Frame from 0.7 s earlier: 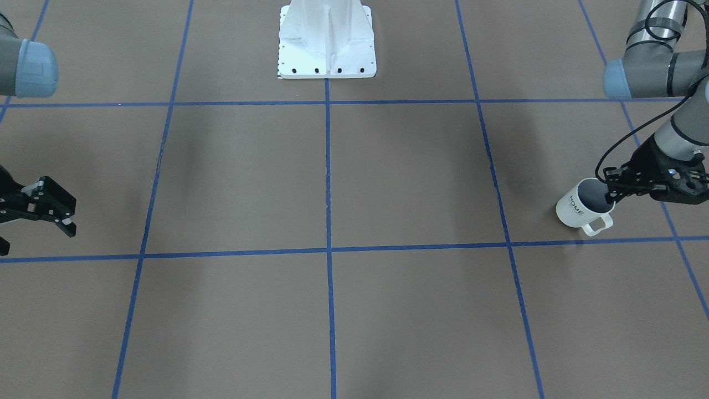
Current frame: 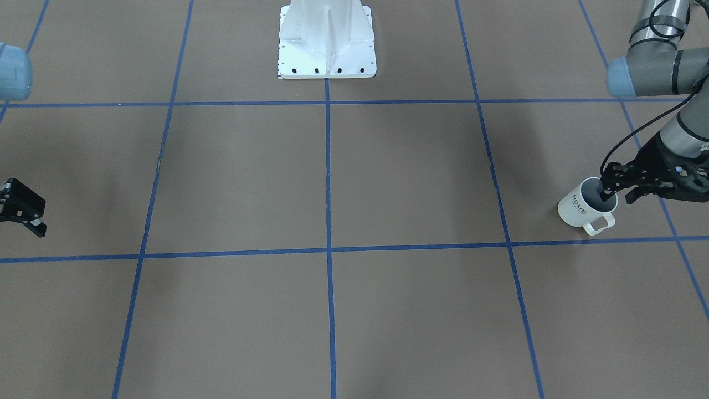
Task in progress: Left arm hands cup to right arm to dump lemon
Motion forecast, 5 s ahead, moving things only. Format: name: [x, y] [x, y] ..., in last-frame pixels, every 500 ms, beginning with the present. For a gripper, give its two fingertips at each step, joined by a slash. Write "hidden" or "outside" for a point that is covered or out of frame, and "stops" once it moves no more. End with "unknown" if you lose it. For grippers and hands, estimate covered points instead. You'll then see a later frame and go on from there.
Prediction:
robot's left gripper: [626, 200]/[605, 198] outside/[667, 189] outside outside outside outside outside stops
robot's right gripper: [43, 233]/outside outside outside outside outside outside outside stops

